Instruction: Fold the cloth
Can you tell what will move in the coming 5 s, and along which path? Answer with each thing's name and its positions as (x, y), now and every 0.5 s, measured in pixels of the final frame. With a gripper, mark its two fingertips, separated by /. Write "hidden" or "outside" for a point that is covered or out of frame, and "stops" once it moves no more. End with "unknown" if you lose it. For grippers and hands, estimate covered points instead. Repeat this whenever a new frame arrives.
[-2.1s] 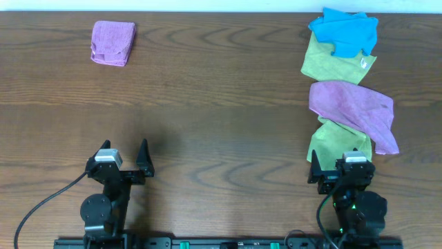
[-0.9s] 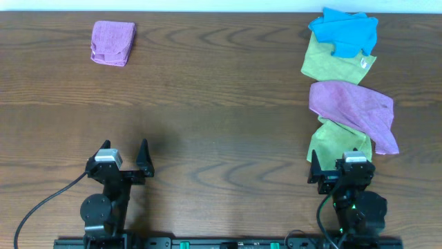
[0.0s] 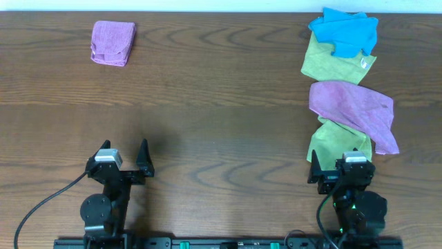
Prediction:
purple cloth with white tag: (356, 112) (356, 112) (356, 112) (356, 112) (356, 112) (356, 112) (356, 112) (355, 112) (354, 112) (353, 113) (354, 102)
robot's right gripper: (313, 152)/(351, 149) (322, 144)/(362, 143) (327, 137)/(364, 140) (333, 132)/(368, 138) (329, 90)/(362, 103) (340, 90)/(373, 104) (343, 122)/(373, 131) (377, 135)/(384, 138) (368, 128)/(394, 138) (368, 122)/(396, 127) (370, 128)/(370, 128)

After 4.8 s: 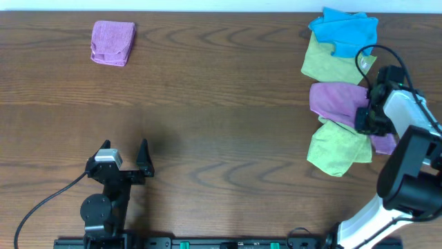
purple cloth with white tag: (353, 113) (356, 89) (305, 51) (238, 47) (216, 108) (213, 122) (213, 122) (213, 122) (213, 122) (213, 122) (217, 119)
robot's right gripper: (369, 131)/(372, 131) (385, 82)/(385, 82) (334, 22)/(334, 22) (250, 25)/(250, 25) (241, 66)/(278, 45) (245, 75)/(277, 58) (251, 74)/(285, 58) (248, 85)/(271, 73) (218, 87)/(235, 75) (225, 87)/(225, 87) (228, 86)/(228, 86)

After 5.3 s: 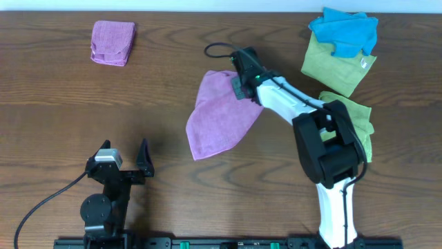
purple cloth with white tag: (222, 114) (227, 113) (231, 111) stops
robot's left gripper: (110, 141)/(145, 140) (110, 141)/(145, 140) (110, 141)/(145, 140) (110, 141)/(145, 140) (121, 139)/(153, 141) (131, 136)/(162, 144) (130, 131)/(164, 144) (125, 122)/(158, 129) (151, 74)/(178, 78) (183, 69)/(207, 70) (189, 90)/(212, 87)
robot's right gripper: (249, 83)/(249, 83) (260, 92)/(260, 92) (256, 87)/(260, 86) (241, 72)/(276, 63) (246, 85)/(281, 75) (256, 96)/(291, 85) (271, 102)/(307, 87) (270, 98)/(306, 82) (322, 87)/(365, 82) (335, 86)/(379, 85) (335, 86)/(378, 85)

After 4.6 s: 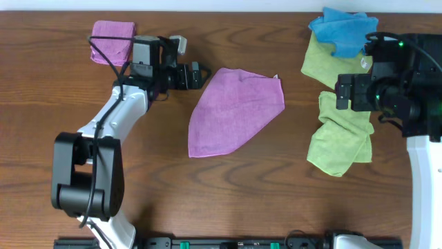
purple cloth with white tag: (233, 111) (233, 111) (233, 111) (233, 111) (234, 110) (229, 100) (211, 84) (204, 90) stops
robot's left gripper: (187, 72)/(210, 72) (189, 94)/(213, 91) (184, 112)/(211, 110) (190, 118)/(214, 114) (206, 113)/(219, 110) (204, 75)/(205, 75) (181, 64)/(184, 64) (152, 68)/(182, 65) (153, 72)/(180, 65) (150, 72)/(176, 63) (153, 75)/(177, 65)
robot's right gripper: (335, 86)/(379, 85) (334, 86)/(377, 84) (331, 85)/(374, 83) (331, 85)/(374, 83) (330, 85)/(373, 83) (325, 85)/(364, 82) (284, 84)/(313, 77) (255, 84)/(276, 77) (243, 81)/(266, 73) (243, 84)/(265, 81) (242, 82)/(263, 80)

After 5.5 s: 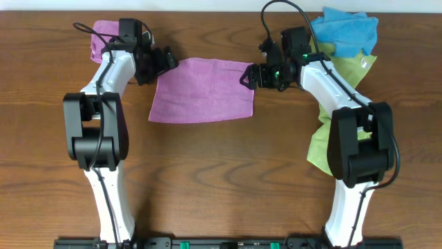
purple cloth with white tag: (204, 91) (204, 91) (204, 90) (205, 89) (214, 76) (223, 64) (224, 77) (226, 99) (224, 132) (216, 146) (214, 155)
robot's left gripper: (155, 75)/(177, 63) (158, 73)/(180, 59) (164, 74)/(184, 59) (175, 67)/(176, 67) (176, 47)/(176, 47) (180, 32)/(180, 31) (180, 48)/(180, 47) (177, 72)/(177, 72) (154, 126)/(154, 126) (152, 139)/(153, 139) (155, 140)/(156, 140)
robot's right gripper: (241, 80)/(262, 80) (242, 78)/(261, 80) (242, 75)/(252, 76) (249, 77)/(249, 77) (256, 55)/(256, 55) (261, 52)/(261, 52) (272, 68)/(272, 68) (278, 90)/(278, 90) (295, 122)/(295, 122) (274, 141)/(274, 141) (274, 138)/(274, 138)

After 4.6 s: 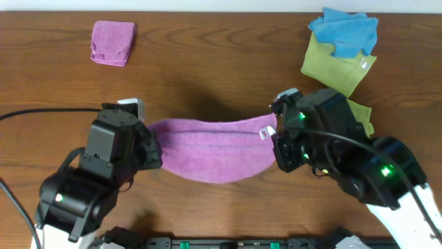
purple cloth with white tag: (214, 147) (214, 157) (214, 156) (216, 151) (217, 142) (212, 120) (209, 142) (208, 146) stops
robot's left gripper: (153, 135)/(153, 134) (152, 146)/(153, 146) (158, 152)/(158, 152) (162, 139)/(163, 139) (158, 131)/(158, 131) (153, 84)/(153, 84) (145, 126)/(167, 120) (142, 120)/(166, 115) (151, 138)/(163, 136) (151, 144)/(163, 142) (161, 120)/(161, 120)
robot's right gripper: (272, 138)/(272, 138) (277, 142)/(277, 142) (274, 153)/(274, 153) (264, 140)/(264, 140) (269, 137)/(269, 137) (261, 93)/(261, 93) (251, 126)/(285, 116) (247, 116)/(277, 106) (253, 132)/(268, 124) (251, 149)/(263, 142) (246, 130)/(246, 130)

